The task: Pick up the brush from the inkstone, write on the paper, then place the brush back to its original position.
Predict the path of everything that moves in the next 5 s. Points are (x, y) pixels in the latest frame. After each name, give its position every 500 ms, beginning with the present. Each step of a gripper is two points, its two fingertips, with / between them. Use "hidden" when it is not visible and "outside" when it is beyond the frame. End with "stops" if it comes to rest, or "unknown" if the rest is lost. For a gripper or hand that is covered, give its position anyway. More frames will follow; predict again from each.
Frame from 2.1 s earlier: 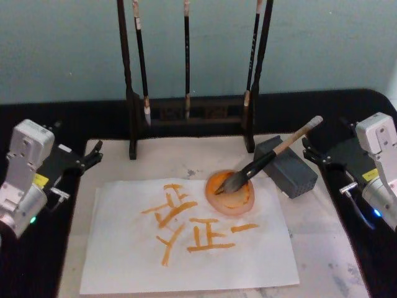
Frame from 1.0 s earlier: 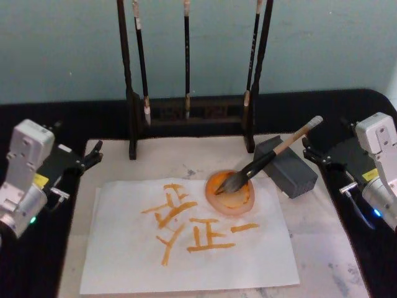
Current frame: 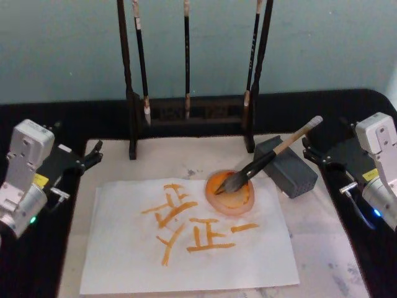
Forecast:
robot's right gripper: (304, 138)/(340, 118) (304, 138)/(340, 118) (304, 135)/(340, 118) (303, 131)/(332, 133) (303, 123)/(323, 138) (295, 116)/(313, 136) (291, 118)/(308, 139) (289, 118)/(305, 139) (288, 118)/(305, 139) (291, 122)/(301, 135) (296, 127)/(299, 131)

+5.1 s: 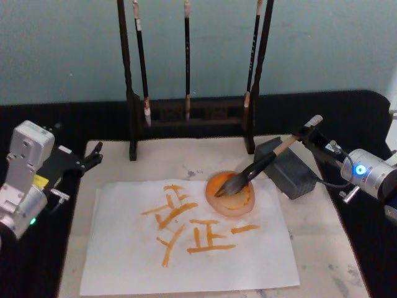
large calligraphy brush with wooden handle: (266, 159) (267, 155) (269, 138) (273, 130) (277, 137) (277, 154) (277, 171) (276, 181) (273, 180) (274, 185) (276, 193)
robot's right gripper: (296, 127)/(299, 131) (296, 123)/(299, 126) (295, 101)/(299, 105) (297, 86)/(302, 87) (287, 100)/(293, 97) (279, 120)/(285, 115) (282, 140)/(288, 134) (279, 148)/(285, 142) (274, 147)/(280, 141) (273, 157)/(279, 151) (277, 165)/(282, 158)

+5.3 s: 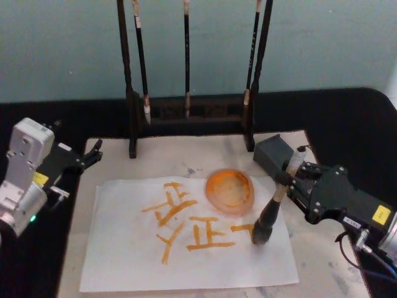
large calligraphy brush with wooden handle: (277, 197) (281, 194) (284, 185) (288, 157) (285, 139) (276, 138) (270, 142) (266, 144) (265, 147) (265, 151) (264, 153)
robot's right gripper: (278, 172)/(283, 165) (281, 175)/(286, 168) (289, 154)/(295, 148) (301, 119)/(306, 115) (307, 93)/(312, 93) (300, 97)/(303, 100) (297, 104)/(300, 108) (294, 107)/(297, 111) (293, 111)/(296, 115) (293, 116)/(295, 119) (292, 119)/(294, 123)

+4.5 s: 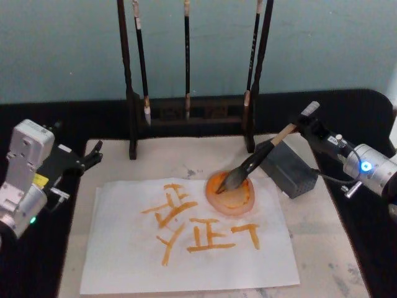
robot's right gripper: (293, 116)/(295, 119) (292, 119)/(294, 123) (291, 117)/(294, 123) (287, 112)/(296, 126) (286, 110)/(298, 130) (290, 117)/(302, 137) (300, 129)/(311, 149) (281, 124)/(300, 131) (259, 142)/(291, 126) (259, 146)/(294, 125) (260, 146)/(294, 125)

